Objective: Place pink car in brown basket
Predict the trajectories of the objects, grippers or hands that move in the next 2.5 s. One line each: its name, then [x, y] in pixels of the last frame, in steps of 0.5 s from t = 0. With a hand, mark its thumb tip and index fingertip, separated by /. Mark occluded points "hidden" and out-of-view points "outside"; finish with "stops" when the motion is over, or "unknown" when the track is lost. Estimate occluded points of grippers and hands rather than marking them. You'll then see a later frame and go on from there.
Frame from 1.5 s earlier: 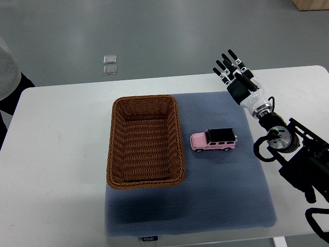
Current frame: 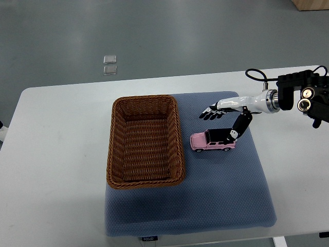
pink toy car: [213, 140] [217, 133] [220, 126] [205, 126] [178, 131] [151, 135]
black and white robot hand: [228, 140]/[200, 117] [229, 136]/[207, 114] [229, 132]/[214, 112] [213, 133]/[200, 114] [187, 137]/[172, 118] [160, 141]/[144, 122]

